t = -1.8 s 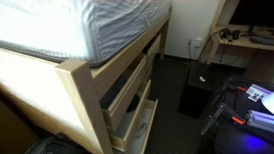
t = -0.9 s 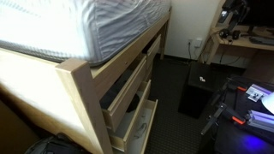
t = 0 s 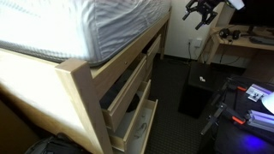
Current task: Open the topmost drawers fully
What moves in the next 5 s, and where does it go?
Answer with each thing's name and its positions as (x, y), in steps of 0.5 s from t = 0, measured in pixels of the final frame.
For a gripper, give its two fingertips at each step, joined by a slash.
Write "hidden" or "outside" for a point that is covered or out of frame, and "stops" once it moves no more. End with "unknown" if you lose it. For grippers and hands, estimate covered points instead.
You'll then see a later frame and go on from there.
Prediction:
gripper: (196, 28)/(184, 19) (170, 35)/(158, 27) (167, 36)/(156, 28) (181, 24)/(175, 16) (185, 25)/(178, 18) (195, 30)/(186, 27) (197, 33)/(187, 31) (197, 43)/(187, 42) (199, 40)/(190, 37) (203, 44)/(195, 40) (203, 45)/(195, 41)

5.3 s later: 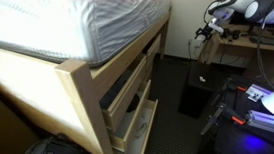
gripper: (203, 43)/(196, 39) (212, 36)/(204, 34) (206, 37)/(199, 36) (191, 35)/(184, 34) (174, 33)/(166, 30) (174, 40)/(166, 37) (167, 48)/(159, 45) (161, 43)/(153, 39) (161, 43)/(153, 40) (165, 50)/(157, 47) (164, 48)/(155, 44)

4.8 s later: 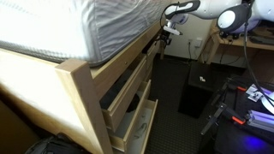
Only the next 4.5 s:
gripper: (164, 49)/(156, 46) (164, 47)/(156, 42) (163, 48)/(155, 44) (170, 52)/(161, 49) (168, 51)/(160, 47) (163, 51)/(156, 47) (163, 52)/(156, 48) (162, 52)/(155, 48) (162, 52)/(155, 48) (161, 51)/(154, 47)

